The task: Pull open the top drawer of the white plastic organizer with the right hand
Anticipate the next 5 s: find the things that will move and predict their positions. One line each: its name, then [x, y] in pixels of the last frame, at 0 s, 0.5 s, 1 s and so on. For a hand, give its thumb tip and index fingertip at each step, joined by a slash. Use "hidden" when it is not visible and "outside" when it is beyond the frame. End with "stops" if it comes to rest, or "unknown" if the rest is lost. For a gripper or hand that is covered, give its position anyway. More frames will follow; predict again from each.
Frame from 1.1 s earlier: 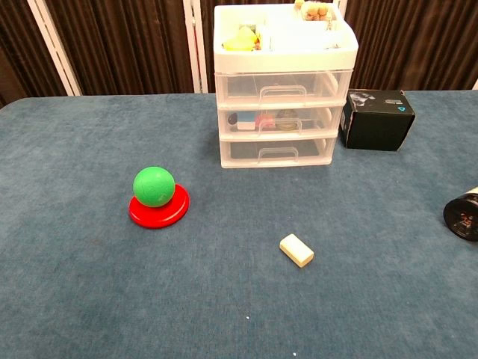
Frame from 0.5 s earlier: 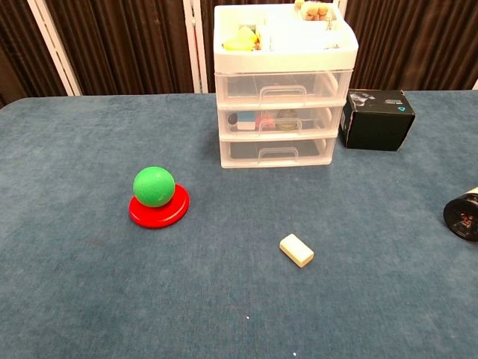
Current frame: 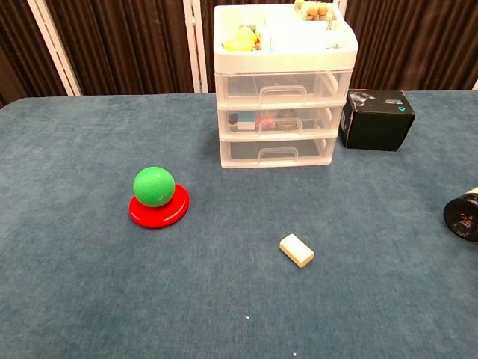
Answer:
white plastic drawer organizer: [282, 85] [282, 85] [282, 85] [282, 85] [282, 84] [280, 84] [277, 86] [271, 90] [267, 92] stops
clear plastic drawer: [282, 88] [282, 88] [282, 88] [282, 88] [282, 88] [281, 88] [277, 91] [270, 97] [264, 106] stops
black five-fingered robot hand: outside [346, 102]/[356, 117] [307, 108]/[314, 117] [288, 100]/[290, 106] [274, 96]/[274, 99] [261, 95]/[266, 91] [253, 101]/[259, 97] [246, 105]/[256, 102] [243, 121]/[253, 121] [270, 116]/[269, 128] [289, 80]/[301, 102]

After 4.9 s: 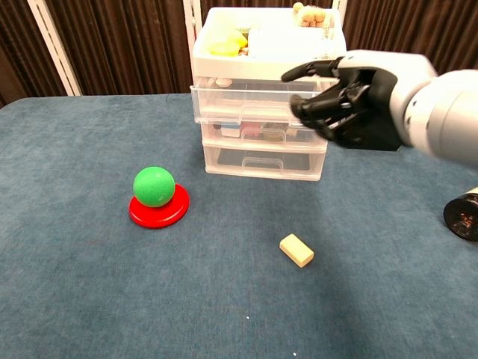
white plastic drawer organizer: [267, 92] [266, 92] [261, 93] [260, 92] [260, 98] [259, 103] stops
clear plastic drawer: [267, 104] [264, 104] [257, 103] [254, 110] [252, 118] [249, 122] [249, 124] [250, 130] [251, 134] stops
black five-fingered robot hand: [282, 79]/[294, 101] [295, 90]/[310, 106] [280, 107]/[294, 108] [279, 120]/[295, 116] [280, 127]/[298, 123] [274, 125]/[293, 129] [274, 131]/[296, 137] [280, 135]/[306, 142] [295, 113]/[316, 146] [311, 76]/[323, 140] outside

